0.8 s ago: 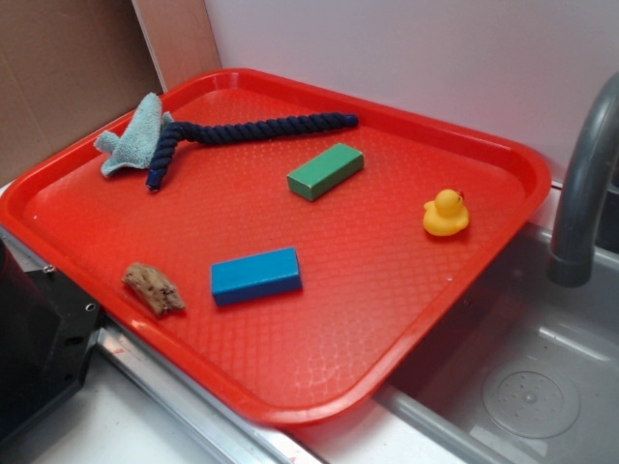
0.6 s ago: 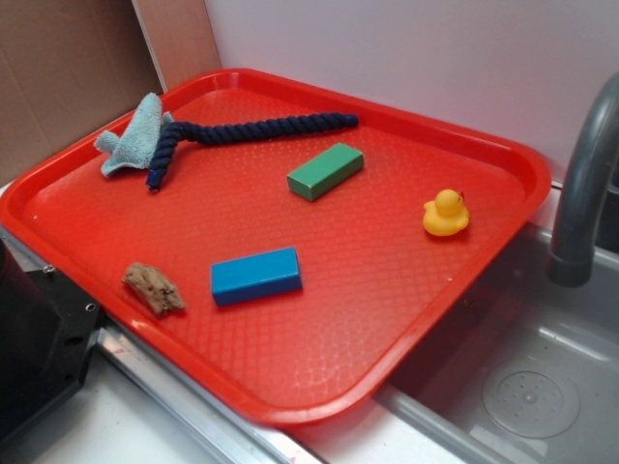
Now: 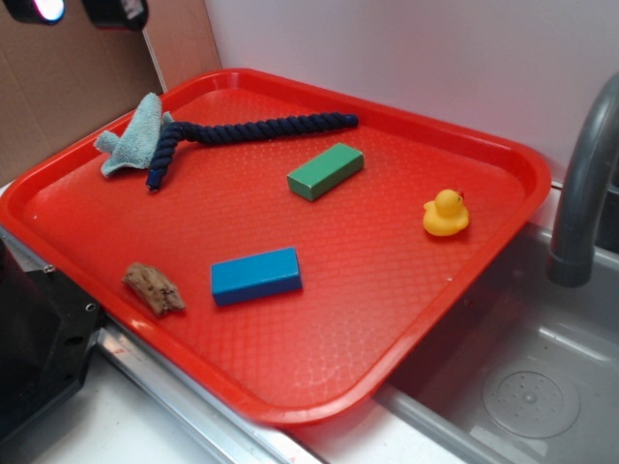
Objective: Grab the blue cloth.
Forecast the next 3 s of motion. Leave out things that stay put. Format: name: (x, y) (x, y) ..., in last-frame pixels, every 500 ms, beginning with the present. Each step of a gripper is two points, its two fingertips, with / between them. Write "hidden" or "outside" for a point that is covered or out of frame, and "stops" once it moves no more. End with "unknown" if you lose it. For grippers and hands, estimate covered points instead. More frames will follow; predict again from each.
light blue cloth: (135, 138) (135, 138) (135, 138) (133, 139) (113, 107) (109, 68) (116, 26)
dark blue rope: (237, 136) (237, 136) (237, 136) (238, 142) (241, 148) stops
robot's right gripper: (57, 24)/(124, 29) (93, 63)/(162, 44) (104, 123)/(168, 103) (131, 155)/(176, 144) (133, 125)/(155, 122) (123, 36)/(144, 38) (142, 18)/(162, 22)

